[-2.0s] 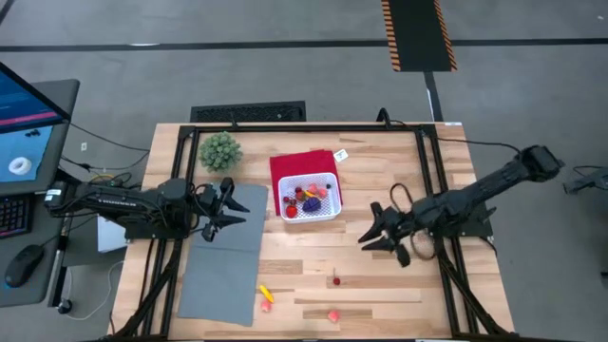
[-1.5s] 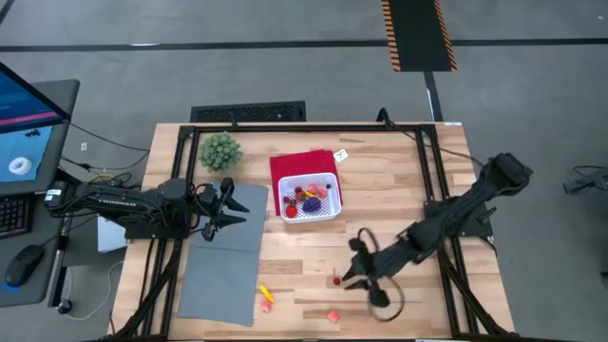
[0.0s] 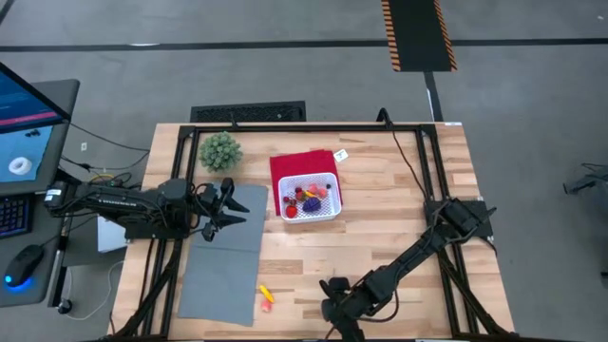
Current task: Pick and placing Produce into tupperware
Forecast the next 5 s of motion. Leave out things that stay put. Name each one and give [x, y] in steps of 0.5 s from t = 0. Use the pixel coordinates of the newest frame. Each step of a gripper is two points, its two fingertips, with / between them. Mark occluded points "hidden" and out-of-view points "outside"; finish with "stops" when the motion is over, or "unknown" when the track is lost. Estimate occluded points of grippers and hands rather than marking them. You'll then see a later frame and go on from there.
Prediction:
pink toy peach: hidden hidden hidden [315, 277] [333, 249] [351, 220] [361, 215] [363, 195] [365, 176] [366, 165] [365, 174]
robot's left gripper: [249, 211]/[247, 219] [249, 212]/[247, 219] [249, 211]/[247, 219] [250, 207]/[248, 215] [251, 204]/[250, 211] [251, 199]/[250, 207] stops
robot's right gripper: [336, 328]/[333, 313] [334, 323]/[331, 312] [325, 316]/[322, 306] [315, 292]/[310, 283] [337, 256]/[332, 246] [353, 229]/[349, 220] [360, 221]/[357, 214] [360, 206]/[359, 200] [360, 181]/[360, 180] [365, 161]/[365, 161] [364, 176]/[364, 171]

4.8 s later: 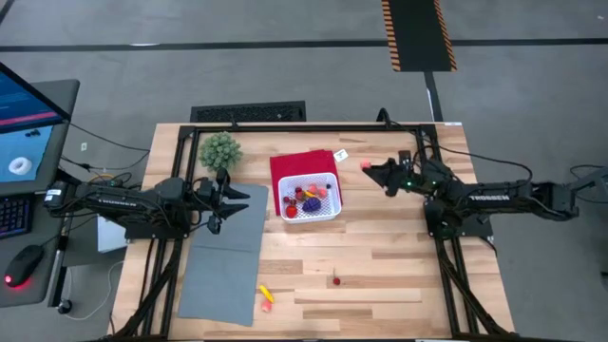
pink toy peach: [366, 166] [359, 183] [330, 186] [317, 191] [308, 198] [303, 209] [299, 214] stops
robot's right gripper: [363, 169]/[363, 166] [360, 191]/[360, 182] [329, 191]/[330, 183] [316, 197]/[319, 191] [315, 204]/[318, 198] [309, 205]/[314, 196] [311, 199]/[315, 186] [331, 217]/[329, 202] [341, 253]/[337, 241] [337, 278]/[336, 268] [338, 289]/[337, 279]

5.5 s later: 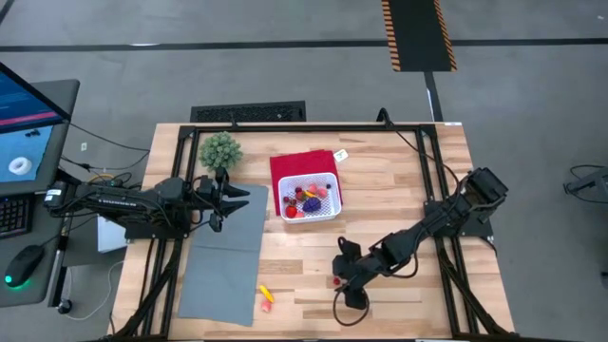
red toy cherry: [336, 280] [336, 280] [336, 280] [336, 280] [336, 280] hidden hidden [348, 199] [354, 208] [365, 223] [365, 205]
robot's right gripper: [336, 291]/[335, 275] [338, 285]/[338, 269] [338, 287]/[339, 271] [335, 286]/[337, 271] [335, 285]/[336, 276] [332, 285]/[332, 280] [316, 269]/[315, 265] [332, 224]/[331, 219] [363, 204]/[362, 199] [367, 228]/[365, 223] [363, 204]/[362, 203]

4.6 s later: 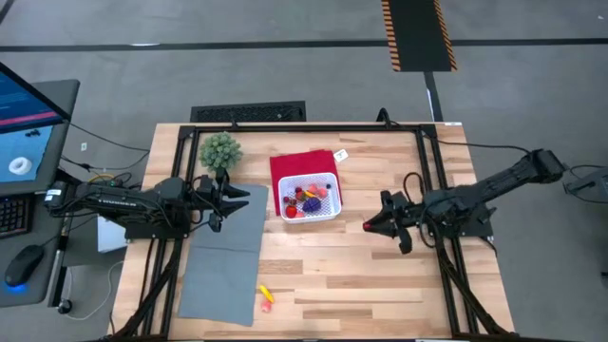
red toy cherry: [367, 226] [364, 200] [361, 195] [339, 194] [318, 194] [321, 197] [327, 198] stops
robot's left gripper: [250, 194]/[249, 201] [249, 192]/[248, 199] [249, 192]/[248, 200] [249, 191]/[249, 199] [250, 192]/[249, 199] [250, 192]/[249, 199] [250, 198]/[249, 205] [250, 203]/[248, 210] [249, 203]/[247, 211] [244, 205]/[241, 213] [262, 209]/[261, 217]
robot's right gripper: [365, 229]/[364, 225] [363, 200]/[362, 199] [360, 195]/[360, 191] [335, 194]/[336, 190] [314, 194]/[316, 190] [309, 196]/[312, 187] [334, 254]/[329, 244] [355, 265]/[350, 258] [377, 243]/[373, 236] [383, 242]/[380, 235] [369, 218]/[368, 211]

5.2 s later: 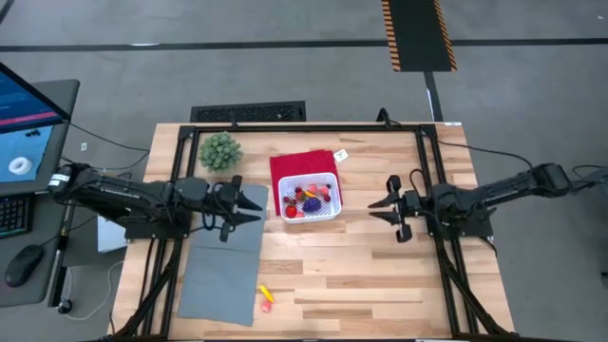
yellow toy banana: [266, 294] [266, 294] [266, 294] [266, 294] [266, 294] [266, 294] [266, 294] [266, 294] [268, 293] [272, 285] [275, 266]
robot's left gripper: [263, 210]/[261, 218] [254, 211]/[253, 218] [254, 216]/[254, 223] [253, 234]/[252, 241] [256, 268]/[253, 276] [265, 278]/[261, 286] [264, 283]/[260, 290] [265, 285]/[262, 292] [268, 286]/[265, 293] [268, 285]/[268, 286] [274, 265]/[273, 266]
robot's right gripper: [369, 214]/[368, 207] [375, 212]/[373, 205] [381, 212]/[379, 205] [385, 220]/[382, 213] stops

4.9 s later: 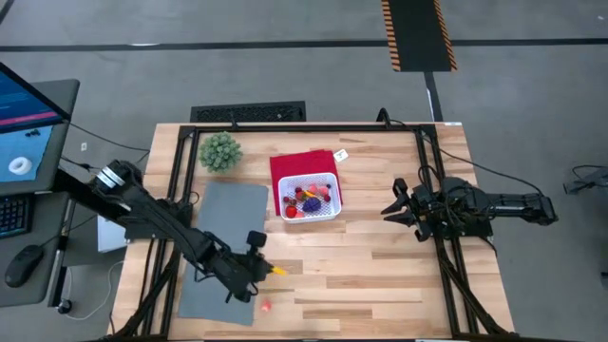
yellow toy banana: [277, 270] [258, 240] [240, 212] [228, 186] [224, 180] [227, 178] [237, 165] [262, 170] [282, 183] [296, 197] [301, 201]
robot's left gripper: [273, 268]/[273, 270] [259, 243]/[259, 245] [238, 211]/[238, 212] [224, 186]/[225, 186] [221, 177]/[222, 178] [227, 181]/[228, 183] [229, 161]/[230, 162] [261, 171]/[261, 172] [283, 188]/[284, 189] [288, 197]/[290, 201] [288, 191]/[290, 198]

